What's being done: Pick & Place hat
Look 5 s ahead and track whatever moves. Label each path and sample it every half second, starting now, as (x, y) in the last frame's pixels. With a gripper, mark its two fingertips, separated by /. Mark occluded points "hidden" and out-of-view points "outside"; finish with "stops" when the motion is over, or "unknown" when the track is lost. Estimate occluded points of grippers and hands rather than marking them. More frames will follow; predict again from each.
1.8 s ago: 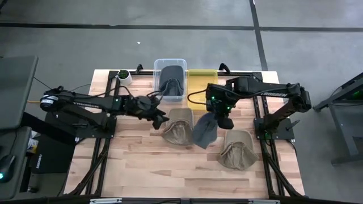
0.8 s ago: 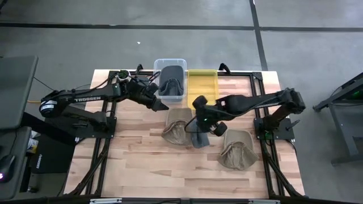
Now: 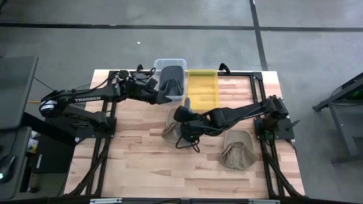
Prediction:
blue-gray baseball cap: (188, 121) (181, 126) (180, 135) (180, 137) (179, 138) (179, 138) (179, 138) (178, 137) (178, 134) stops
robot's left gripper: (169, 100)/(172, 101) (173, 103)/(176, 103) (168, 107)/(173, 107) (172, 105)/(173, 110) (175, 105)/(171, 113) (175, 114)/(169, 121) (181, 116)/(175, 123) (179, 119)/(173, 126) (179, 120)/(173, 126) (178, 121)/(171, 127) (176, 124)/(171, 129)
robot's right gripper: (185, 118)/(185, 117) (180, 122)/(180, 122) (178, 130)/(178, 130) (177, 133)/(177, 133) (176, 133)/(176, 133) (175, 132)/(175, 131) stops

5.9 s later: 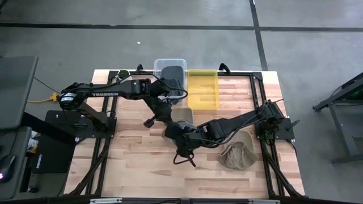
blue-gray baseball cap: (179, 130) (183, 126) (187, 121) (187, 115) (186, 112) (186, 109) (186, 106) (186, 103) (186, 101) (186, 98) (187, 96)
robot's left gripper: (172, 127)/(172, 127) (173, 126)/(173, 126) (173, 121)/(173, 121) (174, 114)/(174, 114) (172, 113)/(172, 113) (171, 111)/(171, 111) (171, 107)/(171, 107) (170, 105)/(170, 105) (172, 102)/(172, 102) (173, 99)/(173, 99) (173, 98)/(173, 98)
robot's right gripper: (173, 131)/(171, 131) (178, 129)/(173, 124) (185, 125)/(181, 119) (197, 110)/(197, 101) (199, 102)/(202, 94) (202, 99)/(203, 92) (199, 102)/(200, 93) (196, 97)/(198, 87) (194, 97)/(197, 88) (193, 93)/(196, 85) (192, 87)/(193, 86)

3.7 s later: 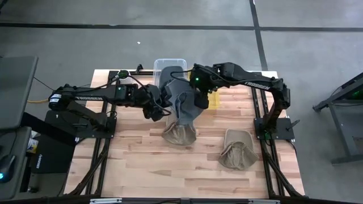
blue-gray baseball cap: (185, 102) (186, 100) (187, 97) (187, 95) (188, 93) (188, 91) (187, 89) (182, 81) (177, 67) (173, 63) (173, 62)
robot's left gripper: (171, 104)/(171, 104) (172, 101)/(172, 101) (173, 99)/(173, 99) (173, 98)/(173, 98) (173, 98)/(173, 98) (174, 97)/(173, 99) (163, 81)/(163, 89) (142, 70)/(146, 79) (145, 70)/(150, 78) (142, 68)/(148, 73) (138, 66)/(145, 70)
robot's right gripper: (196, 97)/(199, 87) (193, 95)/(196, 86) (193, 91)/(196, 85) (192, 86)/(193, 86) (192, 86)/(192, 86) (192, 87)/(193, 86) (194, 82)/(194, 82) (190, 77)/(190, 76) (184, 65)/(185, 65) (180, 61)/(180, 61) (182, 60)/(182, 60)

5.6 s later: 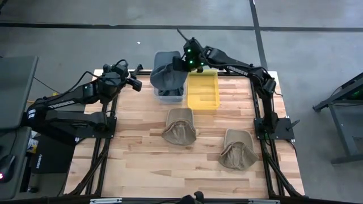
blue-gray baseball cap: (168, 72) (170, 76) (171, 80) stops
robot's left gripper: (129, 64)/(137, 68) (129, 66)/(137, 70) (129, 66)/(137, 70) (130, 67)/(137, 72) (130, 69)/(137, 73) (131, 70)/(138, 74) (131, 71)/(138, 75) (130, 71)/(137, 75) (129, 73)/(136, 78) (129, 81)/(135, 86) (133, 85)/(137, 90)
robot's right gripper: (176, 70)/(176, 70) (177, 74)/(177, 74) (177, 75)/(179, 75) (177, 71)/(183, 71) (182, 75)/(182, 75) (180, 80)/(180, 80) (181, 81)/(181, 81) (182, 80)/(182, 80) (190, 72)/(190, 72) (195, 72)/(195, 72) (189, 81)/(189, 81)

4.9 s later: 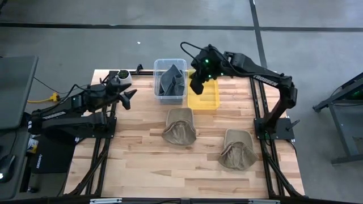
robot's left gripper: (132, 84)/(137, 89) (134, 87)/(138, 93) (137, 89)/(140, 95) (144, 102)/(145, 107) (149, 115)/(151, 120) (152, 121)/(156, 124) (161, 125)/(165, 131) (165, 128)/(167, 134) (164, 126)/(167, 133) (164, 129)/(166, 136) (166, 124)/(169, 131)
robot's right gripper: (190, 78)/(190, 78) (199, 91)/(199, 91) (222, 76)/(223, 75) (215, 103)/(216, 98) (206, 118)/(209, 115) (209, 118)/(213, 116) (217, 117)/(221, 114) stops

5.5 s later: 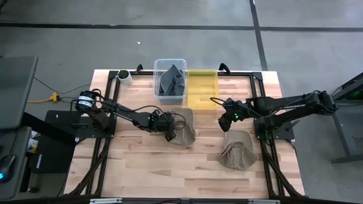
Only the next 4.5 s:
khaki baseball cap: (181, 127) (185, 128) (188, 129) (192, 120) (195, 105) (199, 94) (199, 89) (200, 80) (205, 75) (208, 76)
robot's left gripper: (169, 121)/(172, 127) (170, 127)/(170, 127) (174, 128)/(174, 128) (180, 121)/(180, 121) (181, 104)/(181, 104) (187, 94)/(187, 94) (186, 90)/(186, 90) (188, 81)/(188, 81) (193, 77)/(193, 77) (194, 80)/(194, 80)
robot's right gripper: (218, 120)/(222, 116) (217, 121)/(221, 117) (211, 122)/(215, 119) (208, 118)/(211, 115) (206, 113)/(209, 110) (204, 106)/(208, 102) (204, 104)/(208, 99) (203, 97)/(208, 92) (203, 92)/(208, 87) (204, 88)/(208, 85)

